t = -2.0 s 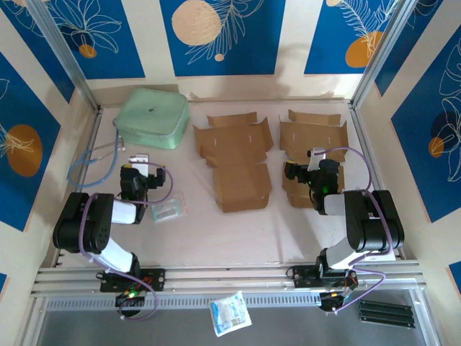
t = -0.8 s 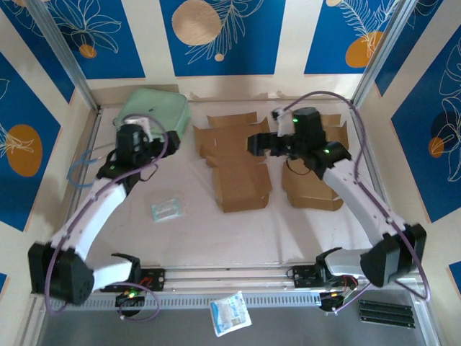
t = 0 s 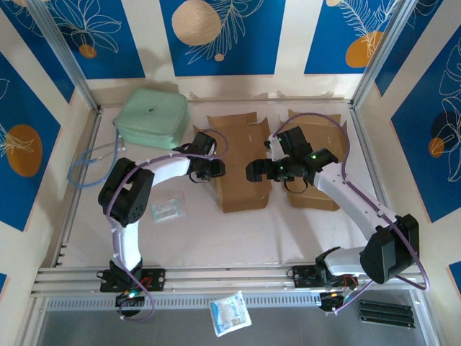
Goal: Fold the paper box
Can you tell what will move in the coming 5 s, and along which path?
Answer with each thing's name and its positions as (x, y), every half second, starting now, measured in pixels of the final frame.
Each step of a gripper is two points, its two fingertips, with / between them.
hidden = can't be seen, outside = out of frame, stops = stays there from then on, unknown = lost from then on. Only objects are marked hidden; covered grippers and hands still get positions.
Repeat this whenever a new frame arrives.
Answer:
brown cardboard box: (237, 161) (235, 174) (233, 181) (235, 186) (239, 193) (239, 190) (240, 185) (240, 182) (238, 183) (228, 186) (221, 180)
robot's left gripper: (218, 174)/(223, 173) (218, 184)/(218, 184) (212, 194)/(212, 194) (190, 158)/(210, 159) (172, 155)/(190, 156) (186, 182)/(192, 180) (190, 168)/(191, 168) (197, 159)/(198, 159) (199, 159)/(199, 160) (195, 148)/(205, 149) (191, 151)/(201, 144)
robot's right gripper: (250, 175)/(272, 174) (271, 143)/(292, 147) (258, 159)/(273, 159) (259, 157)/(259, 157) (251, 157)/(251, 157) (250, 155)/(250, 155) (243, 151)/(252, 136) (228, 143)/(226, 127) (226, 138)/(225, 134) (224, 140)/(224, 140) (220, 138)/(220, 138)

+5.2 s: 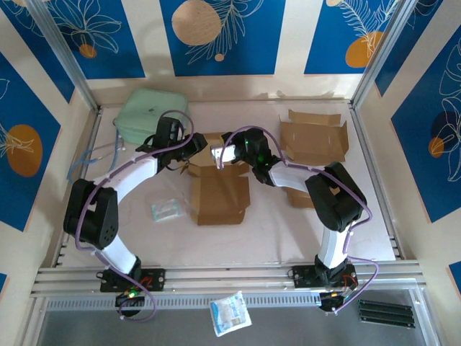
brown cardboard box: (218, 178) (217, 173) (219, 174) (227, 177) (230, 177) (233, 176) (234, 175) (234, 174) (233, 175) (233, 173) (233, 169)
robot's left gripper: (196, 149)/(204, 143) (200, 142)/(205, 139) (186, 152)/(194, 150) (198, 161)/(207, 162) (207, 168)/(217, 169) (201, 165)/(213, 166) (207, 168)/(217, 169) (214, 162)/(222, 163) (224, 170)/(231, 170) (197, 148)/(208, 148) (191, 139)/(203, 140)
robot's right gripper: (222, 138)/(222, 137) (222, 137)/(222, 136) (225, 140)/(225, 139) (241, 139)/(241, 138) (242, 137)/(242, 136) (243, 137)/(243, 136) (243, 136)/(244, 135) (244, 136)/(244, 135) (245, 137)/(245, 136) (245, 134)/(245, 133) (240, 135)/(240, 134)

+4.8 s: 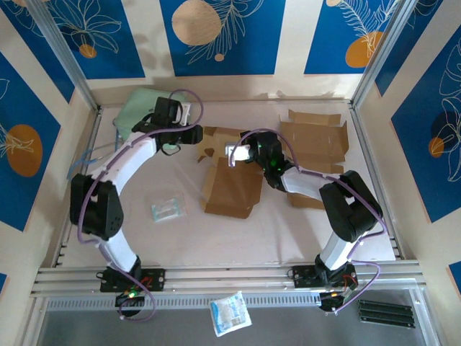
brown cardboard box: (233, 169) (233, 169) (233, 168) (238, 165) (233, 164) (233, 161) (234, 161) (241, 167) (247, 161) (247, 161) (246, 157)
robot's left gripper: (188, 134)/(200, 135) (195, 144)/(202, 144) (204, 144)/(205, 144) (210, 145)/(210, 145) (208, 140)/(209, 139) (213, 138)/(214, 138) (216, 134)/(217, 133) (218, 149)/(227, 144) (201, 130)/(214, 133) (207, 159)/(220, 161) (201, 164)/(217, 167)
robot's right gripper: (242, 135)/(242, 134) (240, 135)/(240, 134) (240, 134)/(240, 133) (241, 131)/(241, 130) (239, 132)/(239, 130) (239, 131)/(239, 130) (240, 130)/(240, 129) (243, 140)/(243, 139) (243, 147)/(246, 136) (266, 124)/(284, 114) (278, 133)/(280, 132)

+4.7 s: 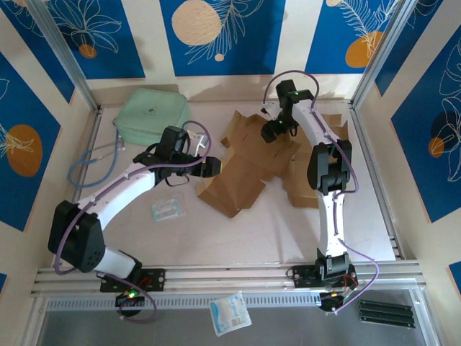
brown cardboard box: (247, 161) (246, 154) (244, 146) (245, 142) (246, 157) (245, 166) (245, 172) (247, 172) (246, 169) (244, 166) (248, 169)
robot's left gripper: (205, 165)/(220, 167) (201, 156)/(218, 159) (183, 129)/(199, 132) (186, 116)/(197, 125) (194, 127)/(203, 139) (192, 142)/(200, 154) (205, 150)/(211, 161) (209, 152)/(216, 161) (213, 154)/(220, 158) (215, 150)/(223, 152) (221, 151)/(232, 155)
robot's right gripper: (269, 139)/(284, 129) (279, 132)/(279, 131) (259, 107)/(259, 107) (258, 112)/(258, 111) (262, 118)/(262, 118) (255, 134)/(255, 134) (254, 133)/(254, 133) (255, 135)/(255, 134) (256, 133)/(256, 133) stops

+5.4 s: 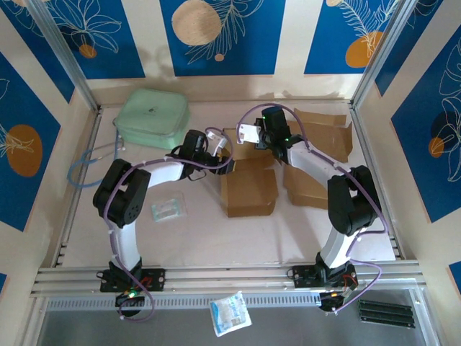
brown cardboard box: (249, 171) (246, 181) (253, 180) (257, 181) (254, 184) (251, 185) (250, 185) (249, 185) (247, 184) stops
robot's right gripper: (256, 129)/(256, 129) (255, 137)/(255, 137) (254, 134)/(254, 134) (254, 134)/(254, 134) (257, 141)/(257, 140) (259, 147)/(259, 147) (261, 150)/(261, 150) (261, 151)/(261, 151) (260, 151)/(260, 151) (258, 152)/(258, 152) (255, 152)/(255, 152)

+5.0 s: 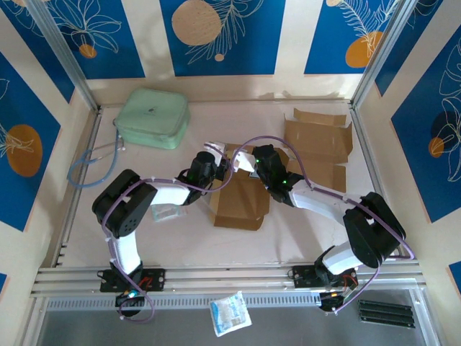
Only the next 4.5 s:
robot's left gripper: (220, 156)/(227, 159) (220, 157)/(222, 158) (214, 152)/(225, 155) (218, 152)/(220, 153) (212, 153)/(225, 157) (210, 157)/(227, 162) (206, 129)/(223, 126) (218, 149)/(229, 145) (222, 150)/(230, 146) (222, 151)/(230, 146)
robot's right gripper: (255, 152)/(255, 152) (254, 152)/(254, 152) (253, 154)/(253, 153) (251, 155)/(251, 153) (247, 169)/(253, 152) (247, 169)/(265, 146) (273, 138)/(291, 144) (257, 151)/(274, 158) (252, 151)/(264, 158) (252, 160)/(268, 166)

